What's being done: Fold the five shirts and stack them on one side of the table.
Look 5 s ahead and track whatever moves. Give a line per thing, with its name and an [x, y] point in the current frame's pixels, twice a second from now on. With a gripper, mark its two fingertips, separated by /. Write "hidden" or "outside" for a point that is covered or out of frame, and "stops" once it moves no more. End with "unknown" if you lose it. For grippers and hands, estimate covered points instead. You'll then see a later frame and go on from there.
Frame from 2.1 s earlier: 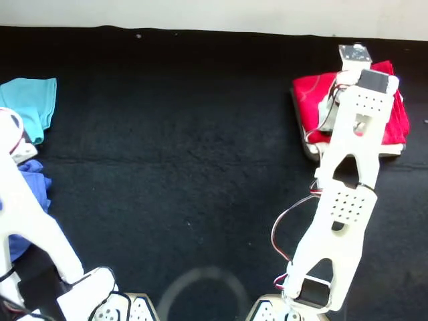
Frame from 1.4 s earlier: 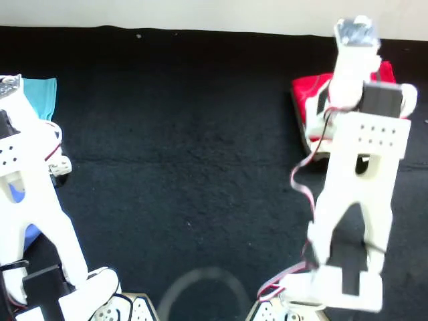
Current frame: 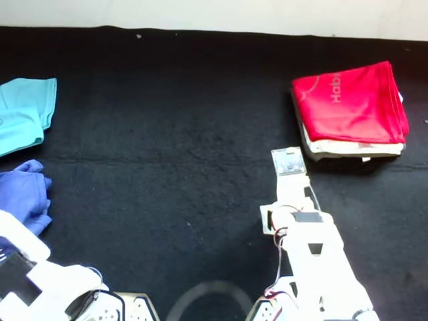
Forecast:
blue T-shirt: [17, 207] [17, 207] [18, 205] [50, 193] [102, 175] [172, 153] [175, 159] [131, 187] [118, 197] [118, 197] [114, 200]
left gripper: outside [22, 211]/[2, 226] [24, 207]/[13, 214] [67, 189]/[59, 191] [138, 162]/[131, 161] [199, 141]/[191, 137] [148, 150]/[140, 148] [70, 190]/[62, 193] [58, 200]/[41, 205] [73, 183]/[41, 189] [67, 195]/[36, 202]

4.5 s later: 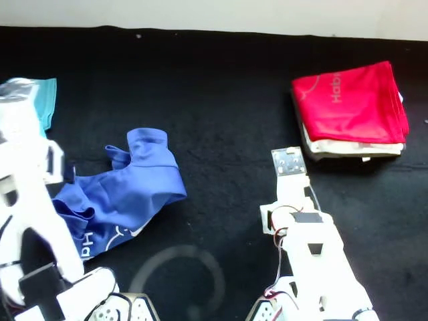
blue T-shirt: [118, 197] [114, 200] [111, 202] [107, 205] [104, 206] [95, 208] [95, 208] [95, 208] [100, 207] [129, 174] [159, 126]
left gripper: [73, 183]/[41, 189] [67, 195]/[36, 202] [60, 208]/[31, 216] [54, 221]/[26, 229] [32, 215]/[23, 219] [11, 204]/[4, 209] [10, 205]/[3, 210] [9, 205]/[3, 210] [16, 209]/[9, 214] [40, 181]/[32, 184] [53, 123]/[44, 125]
right gripper: [278, 227]/[300, 223] [278, 227]/[300, 223] [278, 227]/[300, 223] [278, 227]/[300, 223] [278, 227]/[300, 223] [267, 218]/[292, 212] [188, 174]/[212, 160] [131, 173]/[155, 154] [146, 173]/[156, 165] [188, 128]/[196, 124] [234, 83]/[243, 81]

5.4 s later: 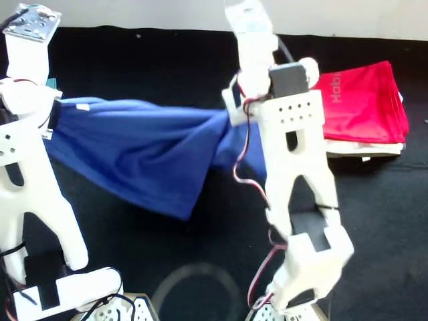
blue T-shirt: [162, 148] [184, 190] [205, 211] [209, 213] [209, 213] [203, 213] [193, 212] [193, 213] [193, 211] [193, 204] [189, 178]
left gripper: [57, 124]/[48, 125] [79, 172]/[70, 173] [90, 216]/[82, 216] [87, 217]/[79, 217] [86, 217]/[78, 217] [75, 212]/[67, 212] [53, 202]/[45, 204] [55, 204]/[47, 206] [55, 204]/[47, 206] [57, 205]/[49, 207] [57, 174]/[49, 176]
right gripper: [240, 118]/[249, 115] [252, 190]/[261, 187] [259, 220]/[279, 212] [257, 192]/[289, 179] [233, 165]/[261, 155] [204, 155]/[229, 145] [193, 153]/[218, 142] [205, 156]/[223, 149] [210, 151]/[219, 148] [216, 135]/[225, 133] [240, 89]/[249, 87]

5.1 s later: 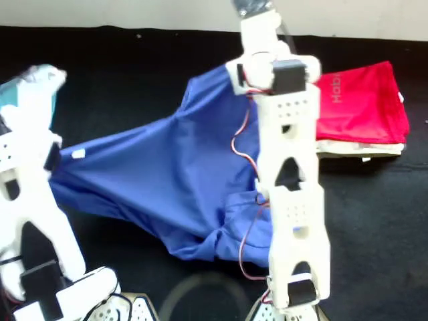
blue T-shirt: [188, 172] [185, 136] [191, 144] [198, 149] [202, 138] [205, 133] [207, 136] [206, 130] [215, 136] [212, 138] [198, 134]
left gripper: [58, 167]/[49, 169] [40, 134]/[31, 136] [67, 164]/[58, 164] [72, 176]/[62, 177] [47, 159]/[37, 160] [29, 145]/[18, 148] [21, 138]/[11, 141] [19, 134]/[9, 137] [14, 155]/[4, 158] [22, 150]/[13, 154] [40, 124]/[30, 126]
right gripper: [245, 78]/[255, 76] [274, 25]/[285, 22] [274, 49]/[284, 47] [282, 60]/[293, 58] [304, 37]/[318, 34] [329, 19]/[345, 16] [356, 9]/[376, 7] [374, 0]/[394, 0] [404, 23]/[414, 22] [396, 31]/[400, 29] [346, 19]/[354, 17]

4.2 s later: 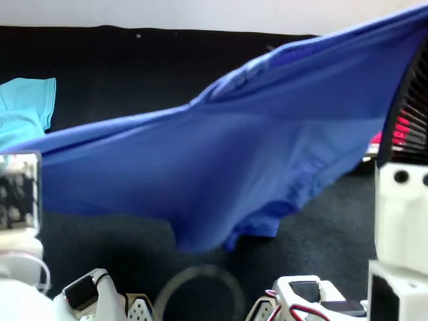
blue T-shirt: [220, 140] [206, 136] [193, 132] [183, 132] [186, 148] [189, 160] [189, 166] [189, 169] stops
left gripper: [12, 167]/[2, 171] [29, 140]/[20, 143] [47, 113]/[37, 115] [64, 95]/[54, 96] [77, 113]/[68, 113] [88, 136]/[79, 136] [95, 167]/[86, 167] [102, 185]/[88, 186] [110, 194]/[81, 196] [107, 208]/[83, 208] [97, 204]/[84, 204]
right gripper: [425, 39]/[427, 37] [376, 26]/[381, 24] [326, 13]/[336, 11] [285, 11]/[297, 9] [277, 51]/[287, 49] [271, 85]/[281, 84] [269, 107]/[278, 106] [260, 114]/[270, 113] [256, 128]/[265, 126] stops

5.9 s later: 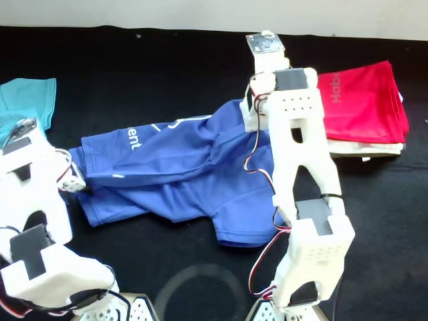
blue T-shirt: [187, 171] [187, 171] [187, 171] [187, 171] [186, 170] [184, 158] [181, 138] [189, 130] [205, 143] [215, 167] [221, 182]
left gripper: [92, 195]/[65, 194] [91, 183]/[65, 188] [92, 178]/[67, 185] [94, 185]/[76, 188] [85, 176]/[76, 177] [69, 148]/[60, 151] [52, 124]/[43, 128] [34, 125]/[23, 130] [24, 156]/[13, 160] [21, 173]/[11, 177] [20, 180]/[10, 184]
right gripper: [256, 127]/[265, 126] [256, 127]/[265, 125] [256, 126]/[265, 125] [256, 126]/[265, 125] [256, 120]/[265, 119] [266, 82]/[276, 81] [286, 24]/[298, 23] [317, 3]/[333, 3] [372, 25]/[392, 30] [403, 70]/[418, 75] [417, 99]/[427, 102]

